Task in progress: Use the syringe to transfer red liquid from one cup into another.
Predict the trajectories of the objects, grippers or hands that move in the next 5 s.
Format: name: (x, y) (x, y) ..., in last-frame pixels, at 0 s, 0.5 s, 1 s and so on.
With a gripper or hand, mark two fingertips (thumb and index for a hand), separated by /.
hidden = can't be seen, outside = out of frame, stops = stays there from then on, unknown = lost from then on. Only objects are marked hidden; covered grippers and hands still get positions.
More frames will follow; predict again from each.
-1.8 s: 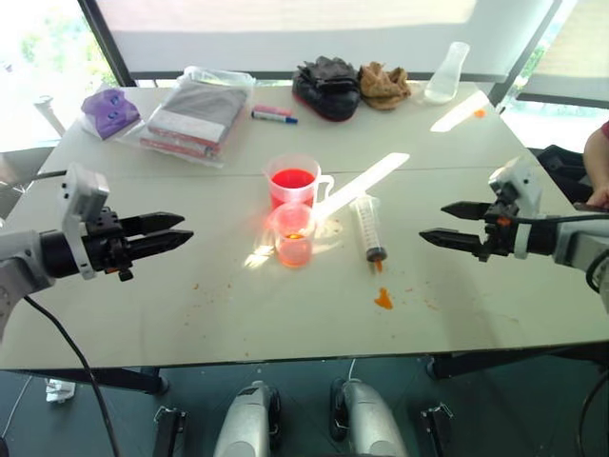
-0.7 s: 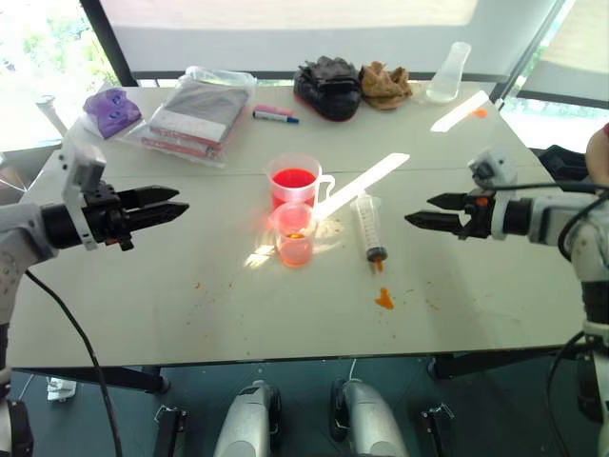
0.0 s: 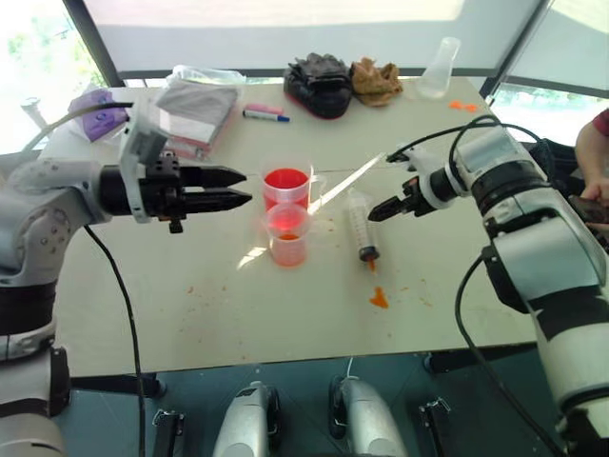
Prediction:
clear plastic syringe with orange tip: (362, 227) (362, 227) (370, 227) (361, 122) (314, 70) (281, 86) (272, 101) (274, 115) (275, 129) stops
left gripper: (252, 197)/(246, 178) (225, 225)/(217, 207) (221, 229)/(212, 213) (192, 159)/(179, 141) (204, 60)/(190, 41) (243, 25)/(229, 6) (261, 37)/(252, 14) (264, 55)/(258, 37) (267, 73)/(263, 60) (269, 75)/(267, 65) (269, 68)/(267, 59)
right gripper: (368, 218)/(374, 209) (350, 221)/(356, 212) (349, 219)/(357, 208) (335, 103)/(353, 92) (290, 49)/(319, 37) (258, 68)/(290, 56) (248, 84)/(280, 70) (251, 99)/(281, 87) (254, 115)/(282, 104) (256, 119)/(283, 109) (257, 121)/(284, 112)
human hand on the left: (602, 199)/(581, 201) (601, 198)/(580, 200) (595, 197)/(574, 200) (600, 198)/(584, 201) (602, 197)/(583, 201) (597, 197)/(574, 201) (590, 197)/(568, 204) outside outside outside outside
human hand on the right: (605, 210)/(585, 224) (606, 213)/(582, 224) (604, 213)/(579, 222) outside (604, 214)/(581, 224) (604, 214)/(581, 226) (599, 199)/(579, 202) (583, 189)/(571, 195) (568, 179)/(563, 188) (565, 183)/(564, 192) (573, 190)/(573, 201)

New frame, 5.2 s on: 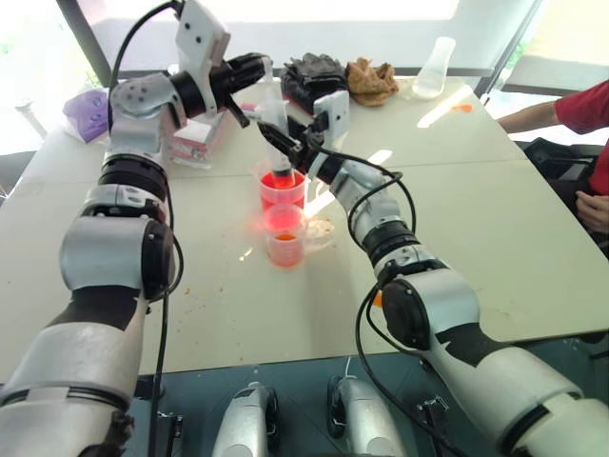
clear plastic syringe with orange tip: (276, 129) (278, 127) (287, 108) (301, 110) (290, 125) (285, 140) (288, 152) (287, 158) (283, 172) (288, 161) (356, 105)
left gripper: (268, 66)/(266, 57) (264, 66)/(249, 44) (210, 71)/(192, 53) (202, 103)/(185, 87) (239, 77)/(224, 59) (266, 54)/(255, 35) (282, 78)/(276, 55) (285, 89)/(281, 78) (285, 110)/(280, 100) (280, 107)/(274, 91) (226, 156)/(214, 141)
right gripper: (258, 124)/(284, 114) (259, 121)/(287, 112) (269, 98)/(298, 90) (280, 104)/(314, 97) (267, 120)/(302, 113) (265, 134)/(297, 125) (267, 146)/(298, 135) (265, 150)/(296, 138) (261, 157)/(292, 144) (265, 144)/(297, 133) (339, 81)/(367, 77)
human hand on the left: outside (549, 178)/(533, 167) (596, 232)/(590, 236) outside outside outside outside outside outside outside outside
human hand on the right: (578, 192)/(578, 203) (588, 207)/(585, 217) (600, 221)/(601, 234) outside outside outside outside outside outside outside outside

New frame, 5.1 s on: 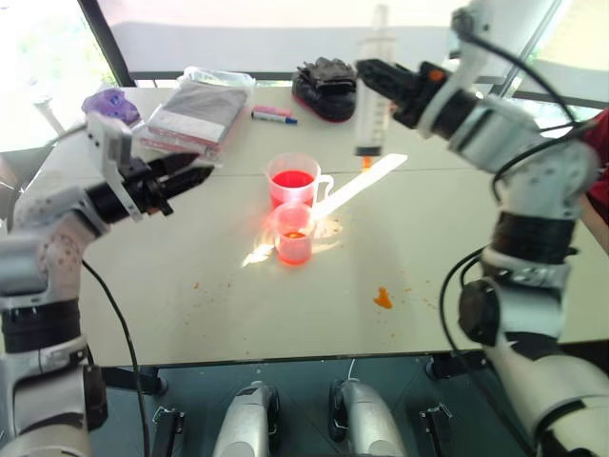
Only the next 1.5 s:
clear plastic syringe with orange tip: (373, 92) (375, 212) (367, 239) (363, 240)
left gripper: (213, 169)/(200, 154) (214, 200)/(197, 189) (212, 215)/(196, 204) (214, 215)/(198, 204)
right gripper: (357, 66)/(384, 64) (355, 192)/(369, 185) (351, 211)/(364, 203) (356, 196)/(366, 189)

